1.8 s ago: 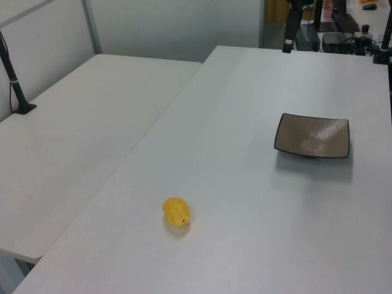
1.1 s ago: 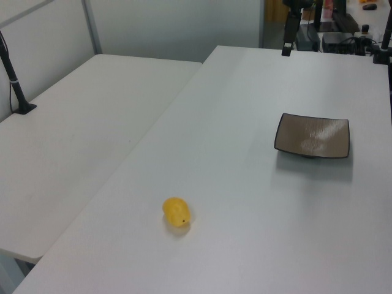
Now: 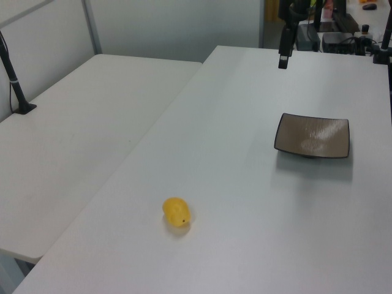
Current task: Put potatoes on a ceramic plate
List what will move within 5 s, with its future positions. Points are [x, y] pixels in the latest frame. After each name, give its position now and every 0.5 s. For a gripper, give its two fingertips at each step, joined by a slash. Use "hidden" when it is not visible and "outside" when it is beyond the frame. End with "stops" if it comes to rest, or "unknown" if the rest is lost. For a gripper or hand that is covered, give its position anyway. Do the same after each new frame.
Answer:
gripper: [287, 58]/[282, 69] [286, 72]/[270, 83] [262, 91]/[240, 101] [237, 111]/[211, 118] [211, 132]/[185, 137] [197, 163]/[171, 169] [193, 181]/[169, 190] [192, 196]/[170, 209] [189, 198]/[169, 214] [183, 201]/[163, 218] [179, 207]/[163, 222]

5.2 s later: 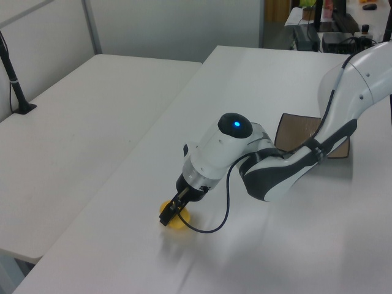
yellow potato: [175, 214] [170, 202] [181, 150] [211, 105] [248, 73] [282, 58] [302, 72] [307, 101] [311, 120] [315, 132] [315, 137]
gripper: [178, 209]/[164, 223] [174, 197]/[159, 210] [180, 145]/[163, 155] [213, 102]/[194, 108] [251, 75]/[236, 81] [284, 57]/[278, 65] [301, 72]/[304, 80] [302, 100]/[306, 109] [307, 122]/[311, 132] [308, 128]/[312, 139] [304, 122]/[309, 135]

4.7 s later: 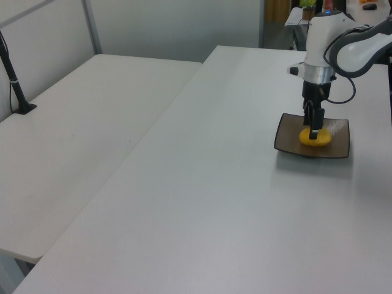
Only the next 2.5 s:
gripper: [307, 126]/[312, 139] [297, 104]/[302, 116] [301, 55]/[304, 65] [315, 32]/[311, 42] [311, 29]/[306, 39] [296, 40]/[291, 49]

